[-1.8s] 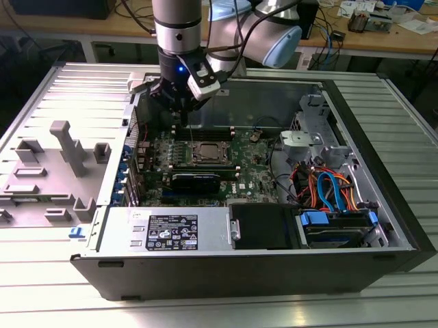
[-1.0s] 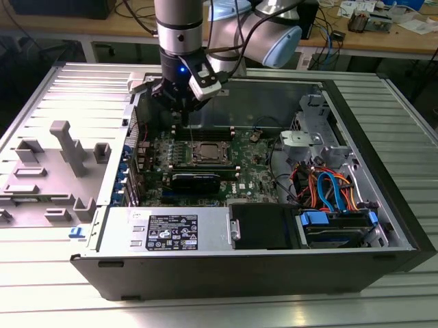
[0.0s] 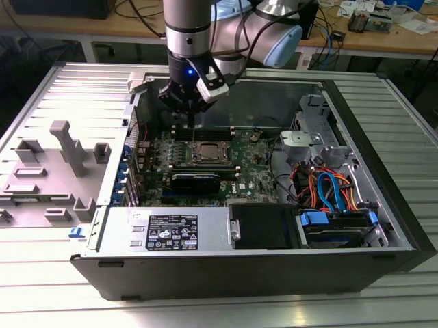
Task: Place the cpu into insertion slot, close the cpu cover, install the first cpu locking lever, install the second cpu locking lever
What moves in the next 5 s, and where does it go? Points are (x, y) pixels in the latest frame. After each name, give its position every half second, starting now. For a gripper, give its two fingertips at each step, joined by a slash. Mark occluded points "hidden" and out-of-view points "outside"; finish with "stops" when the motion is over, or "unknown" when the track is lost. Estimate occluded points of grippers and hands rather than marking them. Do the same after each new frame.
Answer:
metal CPU locking lever: (194, 133) (202, 135) stops
gripper: (192, 124)/(191, 124) (194, 126)/(193, 126) (194, 126)/(193, 126) (194, 126)/(194, 126) (195, 127)/(195, 127) (195, 129)/(195, 129) (195, 129)/(195, 129) (195, 129)/(195, 129) (196, 129)/(196, 129) stops

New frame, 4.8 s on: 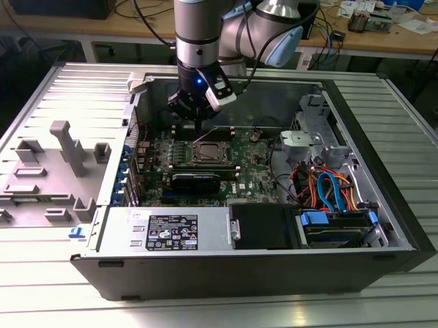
gripper: (199, 130)/(198, 130) (200, 130)/(200, 130) (202, 130)/(202, 130) (203, 130)/(203, 130) (204, 130)/(204, 130) (206, 130)/(206, 131) (208, 131)/(208, 131) (209, 132)/(209, 132) (211, 133)/(211, 133) (213, 135)/(213, 135) (214, 136)/(214, 136)

